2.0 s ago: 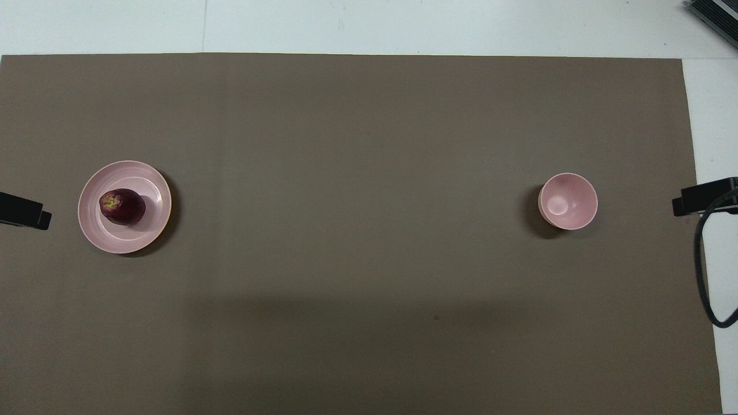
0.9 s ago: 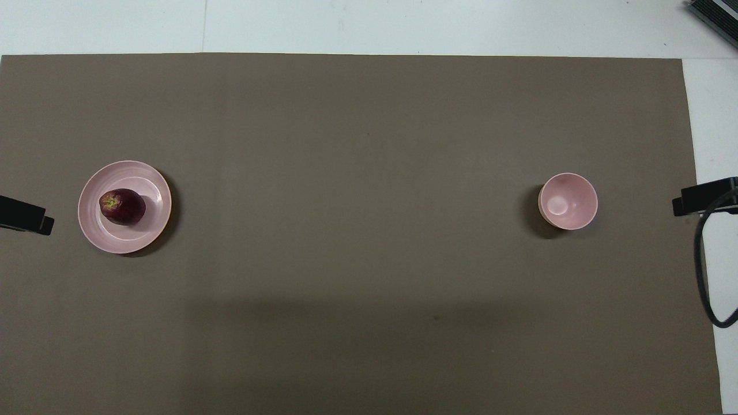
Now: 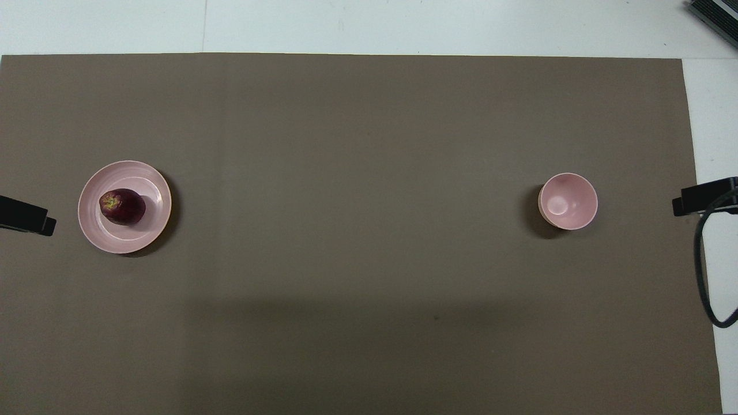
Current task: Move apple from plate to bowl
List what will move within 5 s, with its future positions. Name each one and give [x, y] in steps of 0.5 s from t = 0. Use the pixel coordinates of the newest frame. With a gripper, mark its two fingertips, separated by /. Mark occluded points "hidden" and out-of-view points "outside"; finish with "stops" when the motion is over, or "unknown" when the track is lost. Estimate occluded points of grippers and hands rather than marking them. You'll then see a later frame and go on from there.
dark red apple: [122, 206] [122, 206] [122, 206] [122, 206] [122, 206] [122, 206] [122, 206] [122, 206] [123, 205] [131, 203] [170, 202]
robot's left gripper: [46, 227]/outside [50, 230]/outside [76, 231]/[14, 224] [95, 218]/[39, 212] [108, 209]/[57, 201] [132, 206]/[87, 198] [141, 207]/[99, 201] [138, 211]/[106, 206] [137, 210]/[106, 206] [141, 207]/[109, 207] [178, 195]/[144, 206]
robot's right gripper: outside/[680, 207] outside/[680, 207] outside/[680, 207] outside/[680, 207] outside/[680, 207] outside/[680, 207] outside/[680, 207] outside/[680, 207] outside/[680, 207] outside/[684, 217] [732, 224]/[666, 225]

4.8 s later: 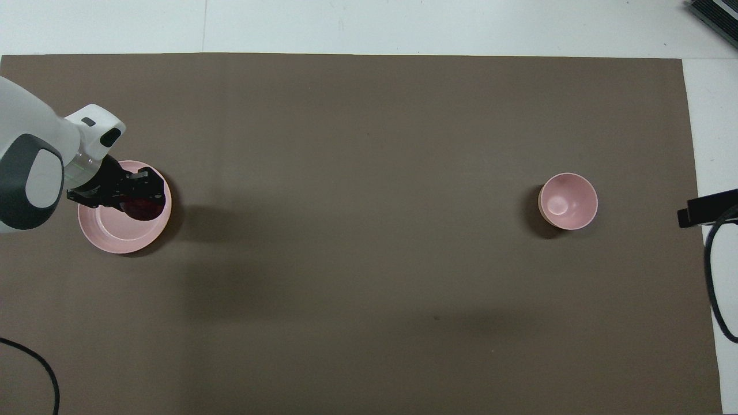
dark red apple: [142, 202] [222, 203] [281, 208] [323, 204] [379, 207] [403, 210] [433, 223] [463, 237] [483, 249] [496, 256] [497, 256]
robot's left gripper: [162, 199]/[128, 206] [236, 192]/[205, 211] [303, 198]/[274, 222] [343, 187]/[321, 222] [391, 185]/[376, 226] [422, 189]/[414, 234] [460, 206]/[461, 251] [478, 221]/[482, 266] [497, 229]/[505, 276] stops
robot's right gripper: outside/[684, 219] [686, 220]/[628, 220] [589, 230]/[546, 227] [529, 252]/[499, 241] [506, 267]/[485, 246] [493, 267]/[480, 236] [489, 265]/[482, 230] [491, 260]/[485, 224] [491, 266]/[484, 230] [495, 274]/[489, 239] [494, 273]/[488, 242]

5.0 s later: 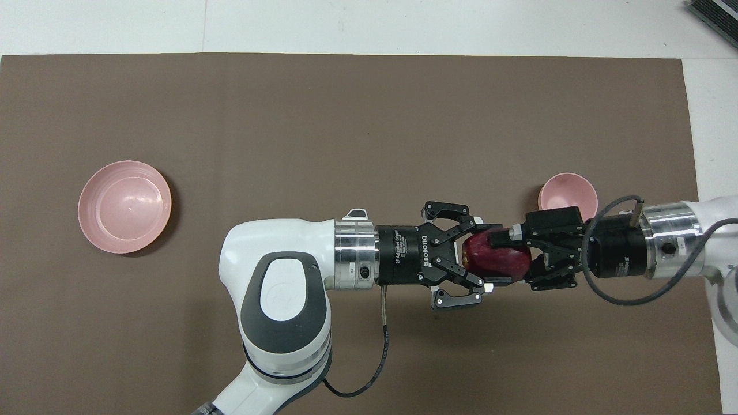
dark red apple: [497, 256] [497, 256] [515, 257] [542, 250] [582, 215] [583, 207] [581, 193] [573, 193] [569, 197] stops
robot's left gripper: [501, 230]/[509, 277] [494, 223]/[505, 286] [437, 205]/[438, 263] [363, 184]/[358, 236] [311, 179]/[298, 227] [270, 168]/[247, 212] [259, 169]/[224, 206] [224, 161]/[182, 190] [140, 164]/[87, 181] [76, 182]/[17, 189] [52, 223]/outside
robot's right gripper: [494, 273]/[489, 242] [494, 273]/[488, 243] [530, 269]/[518, 244] [578, 240]/[554, 223] [601, 219]/[566, 212] [601, 199]/[566, 199] [597, 192]/[562, 192] [593, 194]/[558, 194] [583, 196]/[549, 197] [583, 198]/[546, 198] [588, 193]/[547, 193]

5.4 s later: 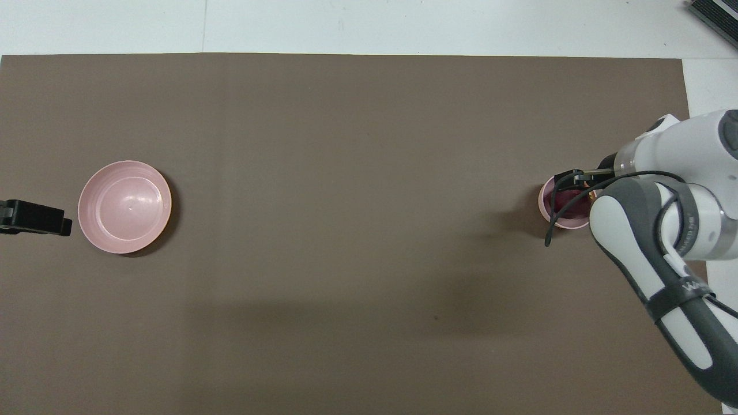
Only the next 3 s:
robot's right gripper: [607, 186]/[563, 186] [649, 200]/[597, 201] [712, 212]/[650, 213] outside/[683, 211] outside/[682, 211] stops

